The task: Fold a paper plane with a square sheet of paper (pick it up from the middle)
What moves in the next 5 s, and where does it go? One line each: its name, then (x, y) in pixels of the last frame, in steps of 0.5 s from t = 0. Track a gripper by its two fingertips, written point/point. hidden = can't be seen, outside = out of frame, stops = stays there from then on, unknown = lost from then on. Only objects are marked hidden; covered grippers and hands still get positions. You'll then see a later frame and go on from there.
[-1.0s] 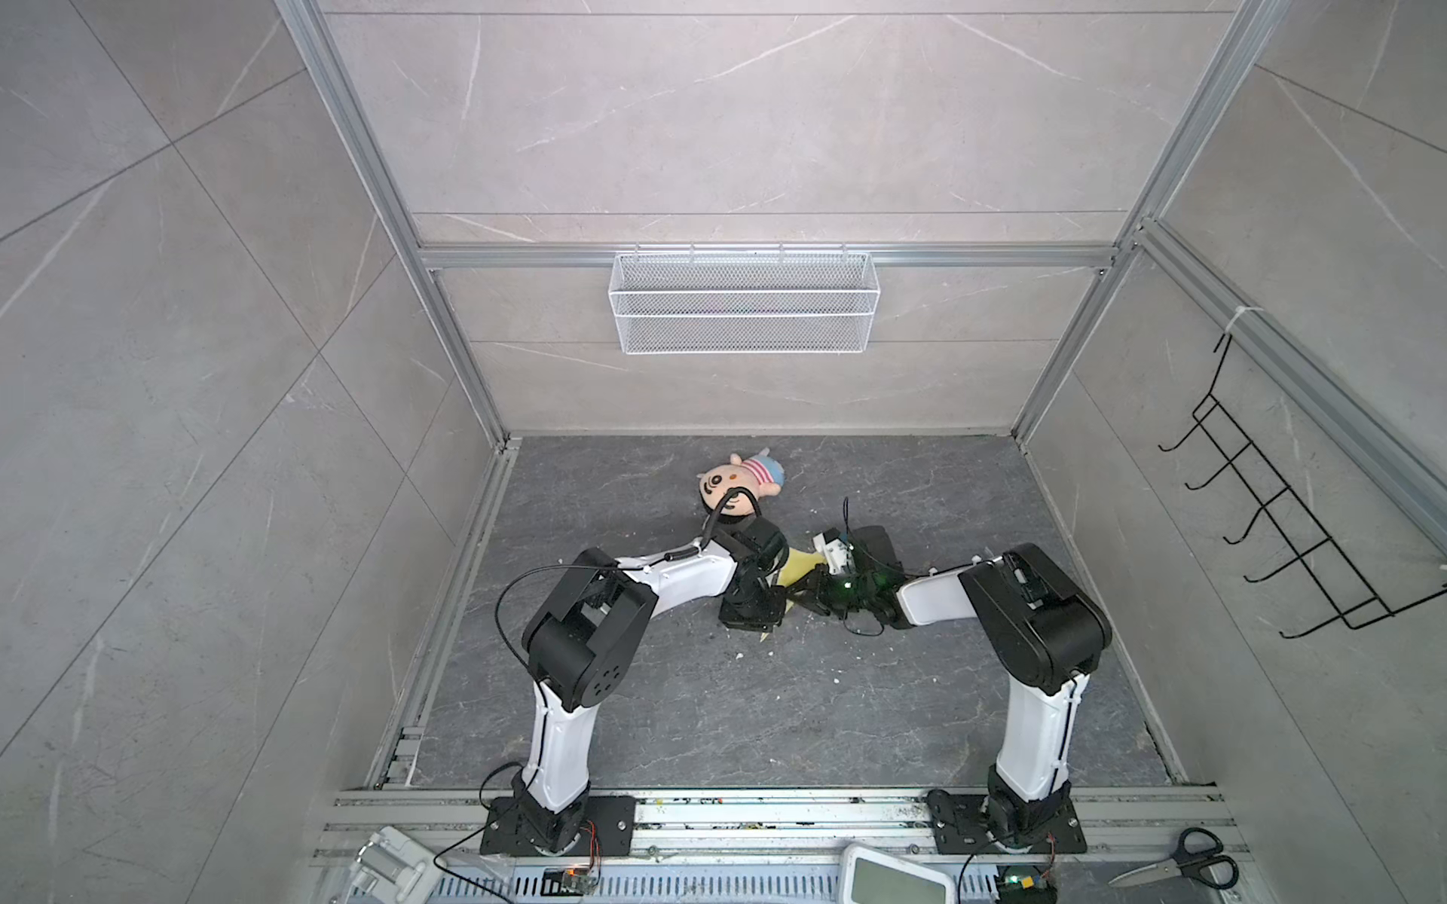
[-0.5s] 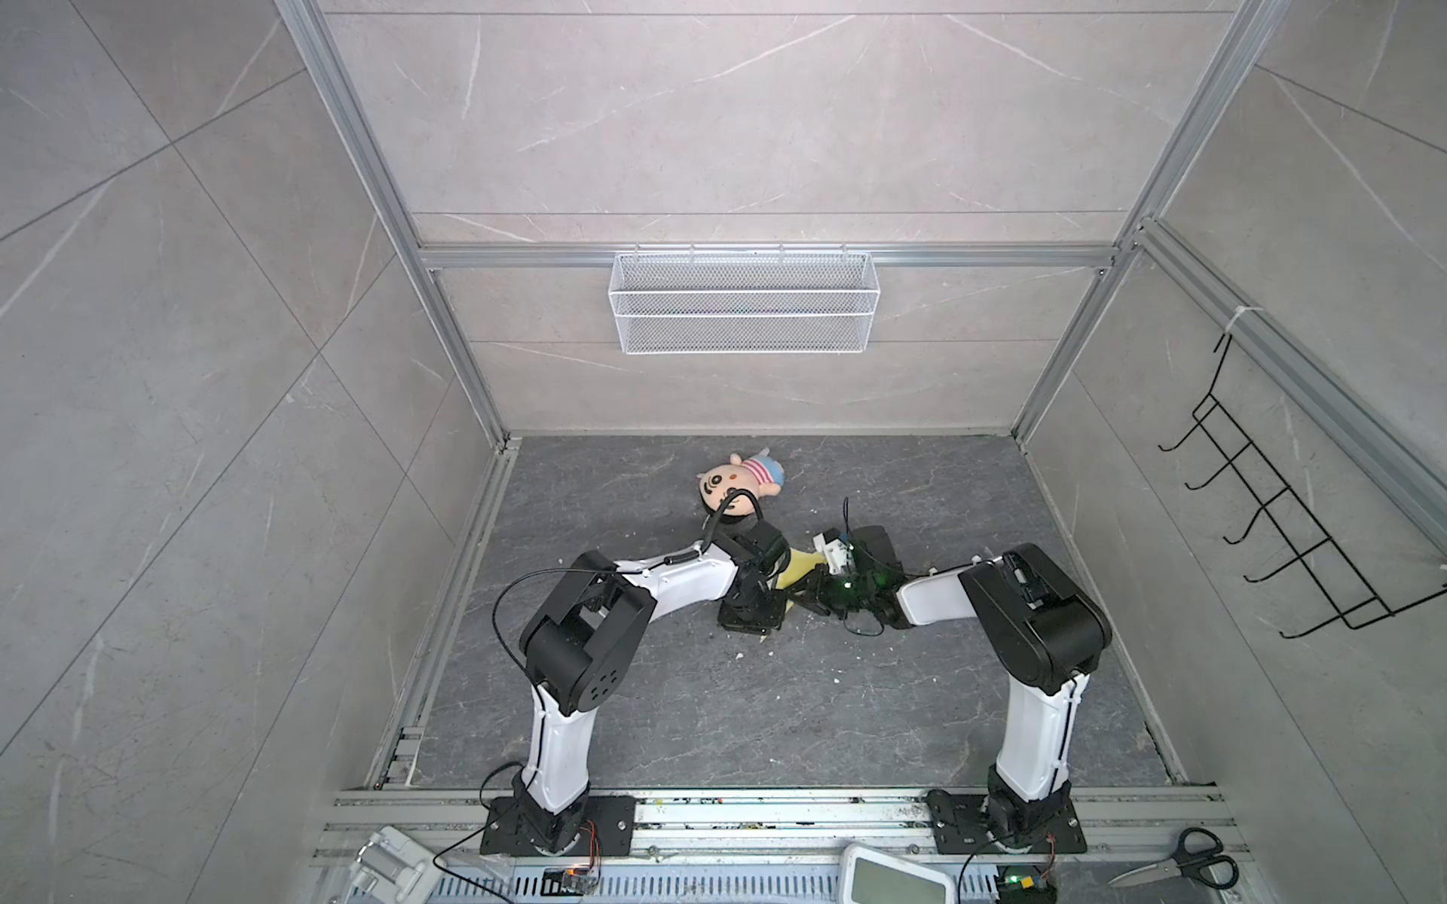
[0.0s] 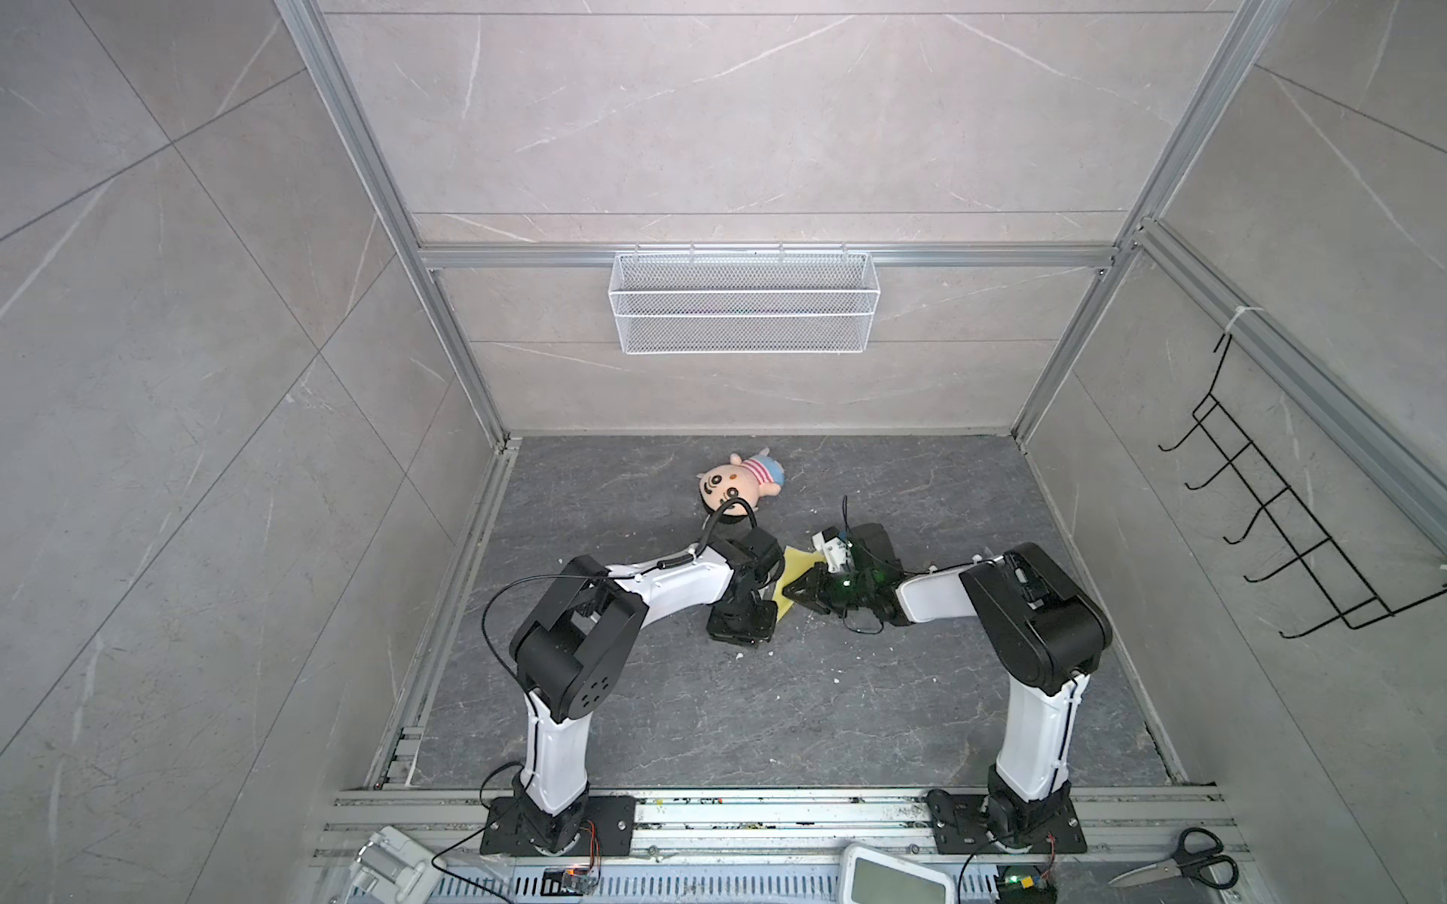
yellow folded paper: (791, 579) (791, 585) (791, 589) (790, 594) (753, 593) (726, 596) stops
robot's left gripper: (754, 645)/(755, 645) (689, 588)/(724, 582) (659, 579)/(705, 574) (652, 578)/(703, 572) (666, 595)/(712, 579) (703, 600)/(729, 587) (712, 609)/(735, 596) (724, 613)/(741, 605) (731, 616)/(734, 615) (711, 597)/(711, 597) (710, 608)/(717, 608)
robot's right gripper: (784, 591)/(788, 594) (785, 574)/(814, 582) (796, 570)/(824, 578) (811, 578)/(816, 579) (757, 575)/(758, 576) (737, 585)/(738, 585) (735, 583)/(736, 584) (736, 586)/(737, 587) (737, 586)/(739, 587) (792, 553)/(819, 561) (822, 560)/(853, 569)

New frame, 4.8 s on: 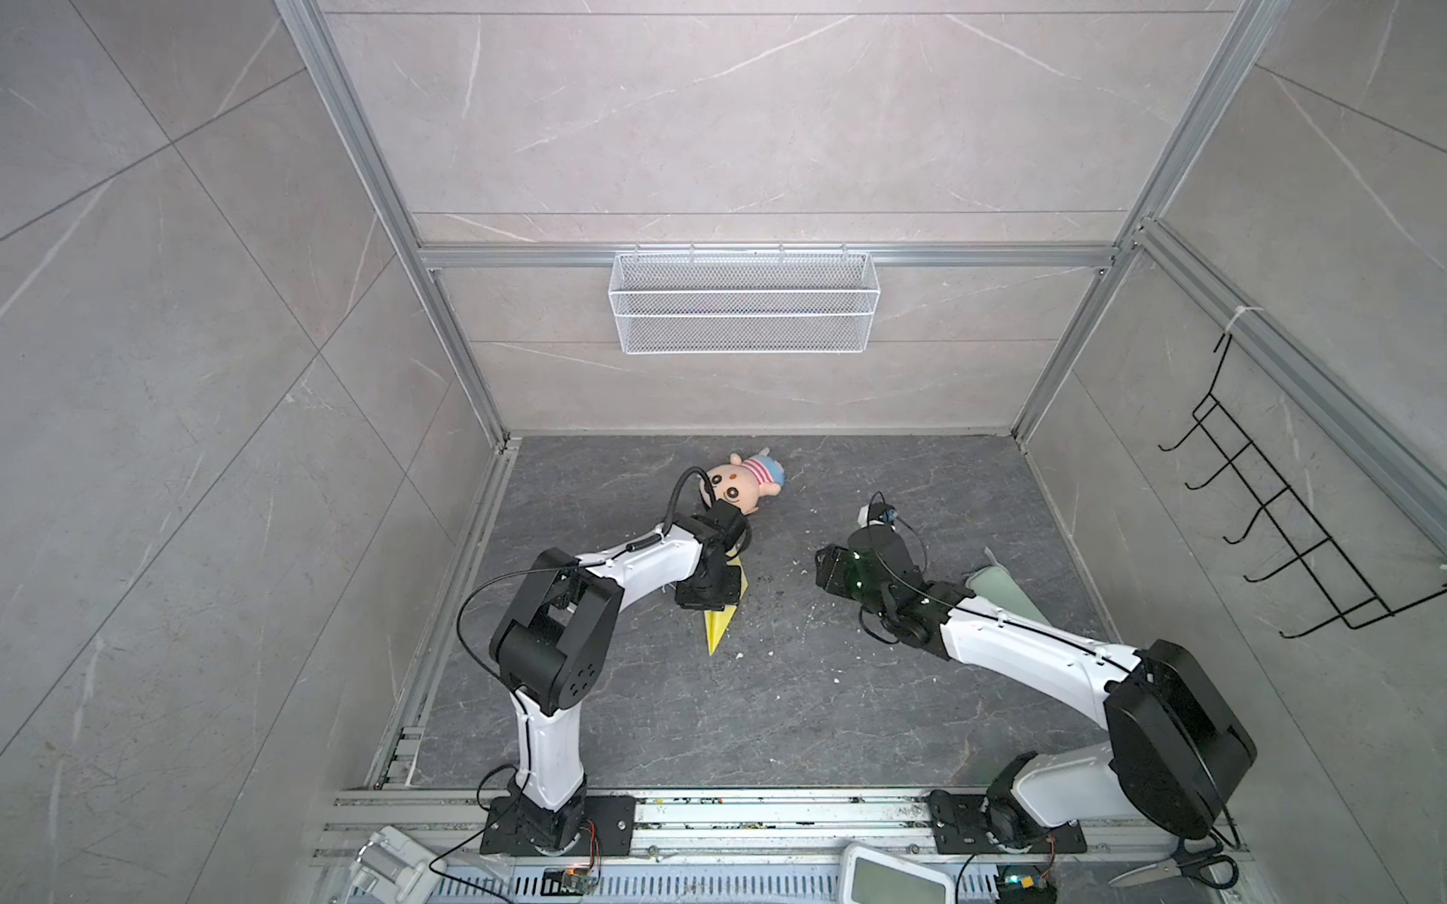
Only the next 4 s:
robot's left gripper: (713, 605)/(717, 605) (712, 605)/(720, 605) (722, 604)/(722, 604) (725, 597)/(734, 597) (713, 573)/(742, 568) (569, 541)/(627, 523) (512, 593)/(568, 571) (552, 574)/(605, 570) (550, 574)/(602, 569)
robot's right gripper: (818, 555)/(848, 564) (823, 561)/(853, 570) (822, 566)/(853, 574) (823, 566)/(853, 575) (823, 538)/(865, 549) (903, 504)/(963, 517) (919, 556)/(978, 559) (907, 556)/(961, 555) (907, 553)/(962, 552)

